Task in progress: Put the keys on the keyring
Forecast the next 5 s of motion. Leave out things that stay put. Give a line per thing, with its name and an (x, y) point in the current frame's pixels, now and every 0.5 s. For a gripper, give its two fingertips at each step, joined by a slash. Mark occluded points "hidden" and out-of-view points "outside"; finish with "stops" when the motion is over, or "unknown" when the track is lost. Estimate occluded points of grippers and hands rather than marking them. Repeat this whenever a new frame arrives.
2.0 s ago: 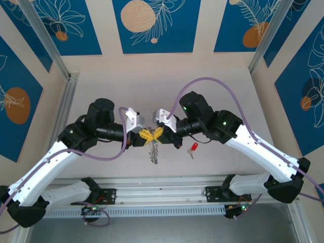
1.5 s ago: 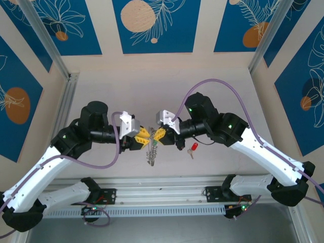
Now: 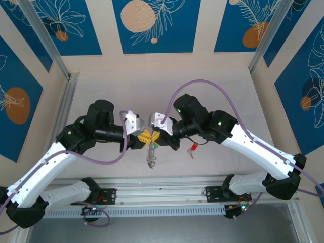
large metal keyring: (151, 150) (151, 150) (151, 151) (149, 151) (151, 150) (153, 149) (153, 149) (149, 145) (148, 146) (149, 145) (149, 143)
key with green tag: (155, 144) (155, 144) (154, 143) (156, 144) (156, 143) (155, 141) (154, 139) (151, 136) (151, 138) (150, 136) (148, 135)
key with yellow tag: (155, 136) (155, 137) (155, 137) (155, 137) (157, 136) (156, 135) (152, 134) (153, 130) (154, 133) (150, 131) (147, 130)
robot's left gripper: (150, 137)/(151, 142) (151, 136)/(152, 141) (152, 136)/(152, 141) (152, 139)/(152, 139) (152, 138)/(152, 139) (152, 138)/(152, 138) (151, 137)/(151, 137) (148, 133)/(148, 134) stops
robot's right gripper: (152, 140)/(152, 140) (153, 140)/(153, 140) (153, 141)/(153, 140) (154, 140)/(154, 140) (154, 139)/(154, 134) (165, 133)/(167, 124) (173, 132)/(178, 124) (187, 140)/(195, 140) (187, 147)/(196, 148) (186, 150)/(194, 150) (187, 148)/(193, 149)

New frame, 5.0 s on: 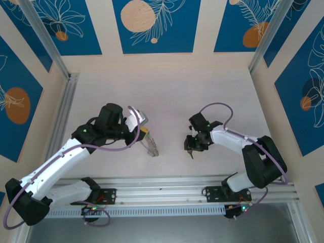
key with red tag: (193, 150) (193, 150) (192, 150) (192, 150) (192, 150) (192, 150) (172, 147) (157, 149) (153, 144) (151, 143) (151, 140)
key with green tag: (148, 135) (149, 136) (150, 135) (152, 136) (153, 137) (152, 137) (150, 136) (151, 138) (150, 140) (150, 141) (152, 142)
key with yellow tag: (147, 130) (148, 131) (150, 130) (153, 131) (155, 132) (154, 132) (151, 130) (151, 131) (149, 134) stops
robot's right gripper: (187, 148)/(193, 149) (188, 148)/(192, 148) (189, 148)/(192, 148) (191, 150)/(193, 150) (191, 149)/(192, 149) (191, 149)/(191, 149) (173, 145)/(173, 145) (158, 149)/(158, 149) (154, 139)/(154, 139) (151, 141)/(151, 141) (151, 138)/(151, 138)

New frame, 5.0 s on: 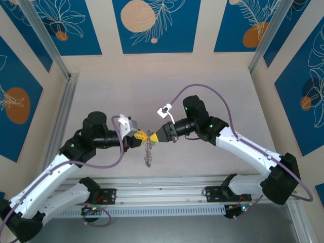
large metal keyring: (148, 148) (150, 150) (150, 147) (145, 133) (146, 140) (150, 136) (149, 141) (152, 137) (151, 135) (148, 134) (150, 142)
key with red tag: (151, 140) (152, 139) (153, 140) (153, 133) (153, 129) (157, 127) (159, 127) (155, 130) stops
key with green tag: (152, 142) (152, 142) (150, 140) (148, 127) (150, 129) (153, 128) (152, 129) (151, 129) hidden hidden hidden
key with yellow tag: (151, 134) (151, 134) (147, 132) (146, 117) (147, 121) (150, 122) (150, 124) (148, 122) (149, 122) (153, 123) (149, 125)
robot's left gripper: (147, 137)/(147, 137) (147, 137)/(147, 137) (147, 136)/(147, 136) (148, 124)/(148, 125) (148, 125)/(149, 125) stops
robot's right gripper: (151, 138)/(151, 138) (153, 137)/(153, 137) (153, 139)/(153, 139) (154, 132)/(154, 132) (154, 124)/(154, 124) (161, 121)/(160, 121) (157, 127)/(157, 127) (153, 130)/(153, 130) stops

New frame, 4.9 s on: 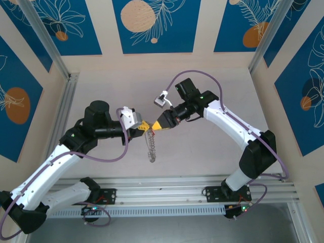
large metal keyring: (150, 143) (147, 140) (146, 137) (149, 137) (152, 139) (149, 128) (146, 129) (149, 133) (153, 130) (150, 130) (149, 129)
key with red tag: (153, 131) (152, 129) (152, 129) (153, 129) (154, 129) (152, 123) (152, 121) (154, 120) stops
key with green tag: hidden hidden hidden hidden (152, 128) (150, 120) (150, 119) hidden hidden hidden hidden
key with yellow tag: (150, 125) (147, 124) (149, 121) (149, 121) (151, 121) (153, 111) stops
robot's left gripper: (149, 127)/(149, 128) (149, 127)/(149, 127) (149, 127)/(150, 127) (150, 126)/(150, 127) (150, 124)/(150, 125) (146, 115)/(146, 115) (145, 113)/(145, 113) (147, 114)/(147, 114) stops
robot's right gripper: (153, 129)/(153, 129) (153, 127)/(153, 127) (153, 126)/(153, 126) (153, 126)/(153, 127) (160, 124)/(160, 123) (165, 132)/(166, 125) (157, 119)/(158, 111) (154, 116)/(154, 113) (155, 118)/(155, 116) (153, 117)/(153, 116) (152, 118)/(152, 117)

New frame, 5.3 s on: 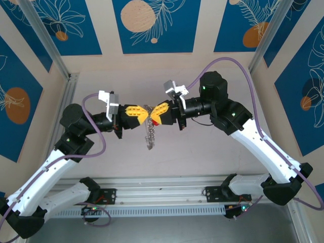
large metal keyring: (149, 128) (149, 129) (150, 129) (152, 131) (151, 131) (150, 132) (150, 133) stops
key with red tag: (154, 121) (155, 122) (154, 123) (154, 122) (155, 123) (155, 125) (154, 126) (154, 128) stops
key with yellow tag: (153, 110) (153, 111) (153, 112) (153, 112) (154, 113) (154, 113) (154, 115) (154, 117) stops
robot's left gripper: (147, 113)/(147, 113) (148, 113)/(148, 114) (149, 113)/(149, 114) (149, 114)/(149, 114) (149, 114)/(149, 115) (149, 114)/(149, 114) (144, 108)/(147, 118) (144, 110)/(147, 121) (147, 116)/(148, 124) (148, 118)/(149, 124) (150, 122)/(150, 122)

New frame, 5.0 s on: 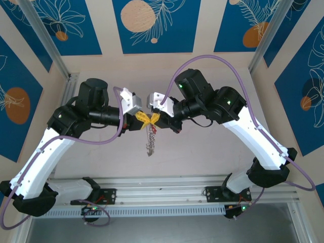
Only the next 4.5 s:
key with yellow tag: (154, 118) (156, 119) (158, 119) (158, 120) (158, 120) (159, 119) (159, 119) (157, 119) (158, 120) (161, 120)
robot's right gripper: (152, 123)/(152, 122) (154, 124)/(154, 119) (161, 126)/(162, 121) (157, 125)/(156, 120) (157, 123)/(157, 123) (158, 122)/(158, 122) (157, 123)/(157, 122) (156, 124)/(155, 120) (158, 123)/(158, 116) (165, 123)/(165, 116)

